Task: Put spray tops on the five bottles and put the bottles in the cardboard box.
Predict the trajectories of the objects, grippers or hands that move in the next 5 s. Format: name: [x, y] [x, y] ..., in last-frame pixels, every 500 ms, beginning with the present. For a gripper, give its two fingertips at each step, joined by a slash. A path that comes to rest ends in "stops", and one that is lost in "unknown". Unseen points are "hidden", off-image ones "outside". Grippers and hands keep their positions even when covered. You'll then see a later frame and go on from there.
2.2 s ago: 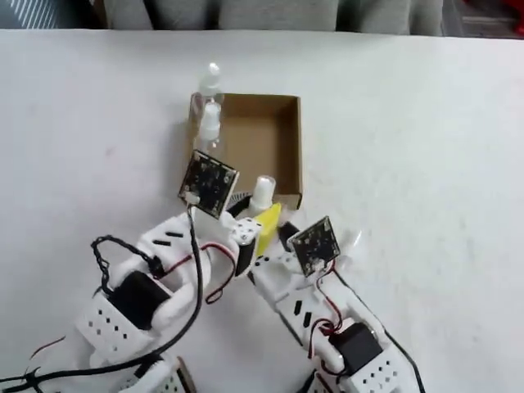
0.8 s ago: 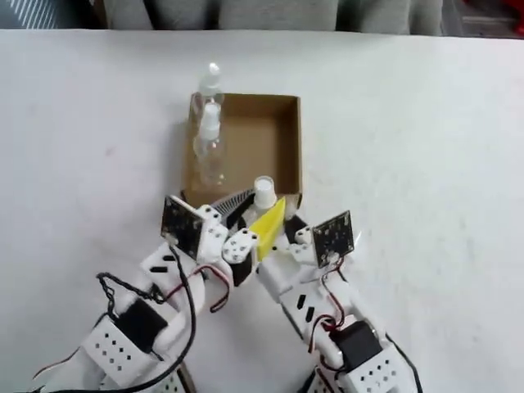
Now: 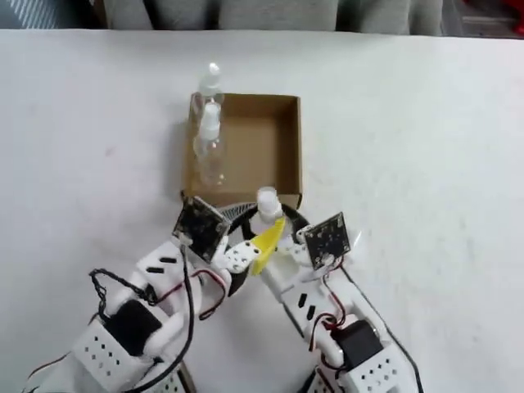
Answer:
clear spray bottle: [269, 217] [268, 214] [270, 213] [272, 211] [272, 209] [292, 192] [305, 175] [305, 166] [287, 136] [281, 107] [279, 98]
left gripper: [260, 204]/[285, 217] [255, 209]/[285, 227] [271, 205]/[288, 216] [287, 201]/[292, 205] [238, 183]/[243, 186] [197, 177]/[201, 179] [169, 186]/[174, 187] [149, 200]/[153, 200] [148, 215]/[152, 216] [149, 219]/[154, 220] [149, 219]/[154, 220]
right gripper: [244, 214]/[282, 204] [242, 215]/[282, 205] [244, 214]/[285, 204] [246, 213]/[287, 202] [246, 211]/[287, 200] [263, 187]/[304, 177] [275, 166]/[314, 154] [276, 155]/[314, 142] [262, 126]/[303, 118] [261, 98]/[299, 92] [261, 90]/[296, 83]

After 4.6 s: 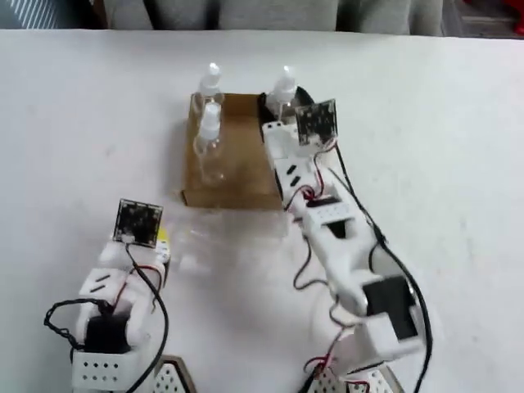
clear spray bottle: [280, 102] [278, 97] [278, 93] [279, 91] [280, 89] [281, 90] [282, 93] [283, 94] [284, 89] [285, 84] [284, 82]
right gripper: [262, 93]/[299, 87] [261, 89]/[295, 82] [261, 85]/[293, 79] [262, 83]/[293, 77] [262, 81]/[294, 76] [263, 82]/[295, 77] [263, 85]/[297, 79] [263, 89]/[298, 81] [264, 93]/[297, 86] [264, 98]/[297, 91] [264, 101]/[296, 93]

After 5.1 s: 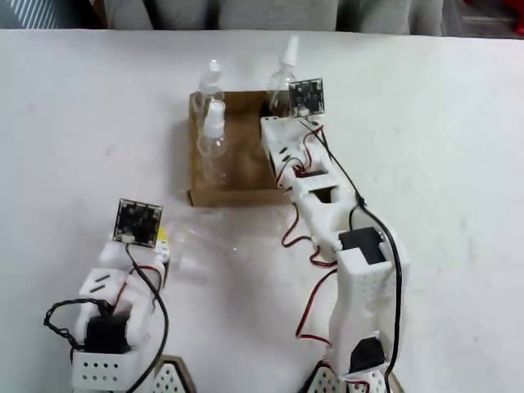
right gripper: [264, 101]/[296, 93] [264, 102]/[296, 94] [267, 103]/[297, 96] [269, 98]/[300, 91] [272, 95]/[304, 88] [270, 93]/[303, 86] [268, 91]/[302, 85] [267, 90]/[302, 84] stops

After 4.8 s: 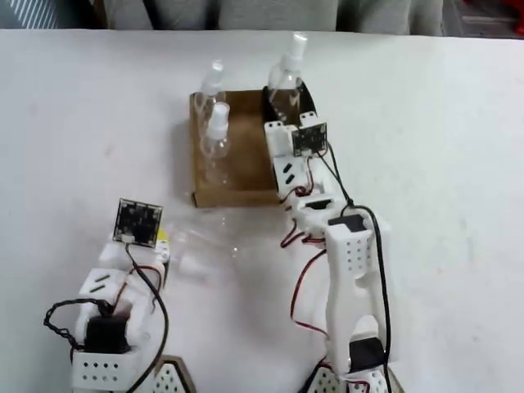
clear spray bottle: [287, 83] [281, 85] [281, 85] [287, 83] [309, 72] [352, 102] [333, 148] [294, 178] [289, 188] stops
left gripper: [149, 219]/[154, 220] [149, 219]/[154, 220] [149, 219]/[154, 220] [149, 219]/[154, 220] [149, 219]/[154, 220] [148, 218]/[153, 219] [137, 207]/[141, 208] [125, 173]/[130, 175] [217, 164]/[240, 171] [284, 159]/[309, 171] [297, 158]/[323, 171]
right gripper: [265, 86]/[302, 81] [261, 90]/[298, 84] [261, 92]/[297, 86] [266, 92]/[303, 87] [284, 83]/[323, 78] [325, 112]/[367, 108] [307, 164]/[348, 156] [271, 200]/[312, 187] [268, 208]/[309, 195] stops

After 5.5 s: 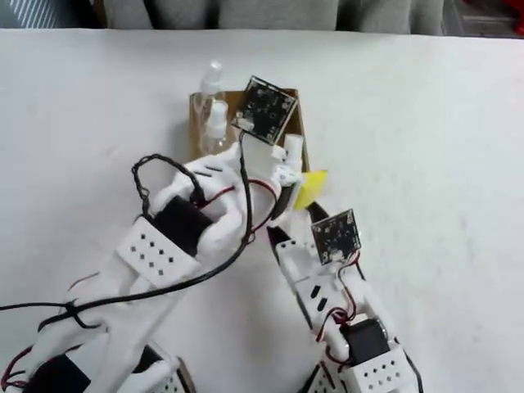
clear spray bottle: [290, 189] [290, 188] [291, 187] [293, 192] [295, 196] [298, 196] [302, 194] [303, 191] [310, 178] [311, 165] [305, 140]
left gripper: [300, 157]/[327, 171] [299, 161]/[318, 171] [298, 165]/[311, 173] [298, 171]/[313, 181] [298, 178]/[315, 188] [296, 176]/[321, 192] [284, 167]/[322, 187] [230, 153]/[266, 168] [150, 162]/[155, 164] [135, 189]/[139, 191] [128, 203]/[133, 205]
right gripper: [268, 210]/[309, 196] [268, 210]/[309, 196] [268, 210]/[309, 197] [268, 210]/[309, 198] [269, 211]/[309, 199] [271, 211]/[312, 198] [274, 210]/[315, 196] [275, 206]/[317, 194] [280, 187]/[326, 180] [280, 169]/[332, 165] [274, 143]/[324, 139]

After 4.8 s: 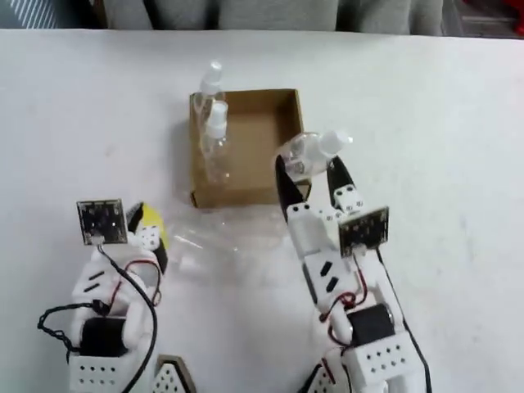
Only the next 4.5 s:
clear spray bottle: [311, 153] [295, 121] [291, 109] [288, 98] [284, 86] [282, 88] [281, 90] stops
left gripper: [142, 202]/[146, 204] [108, 205]/[113, 205] stops
right gripper: [279, 156]/[333, 153] [265, 125]/[311, 117] [264, 115]/[307, 107] [263, 105]/[302, 97] [262, 95]/[297, 88] [261, 97]/[296, 89] [261, 99]/[295, 91] stops

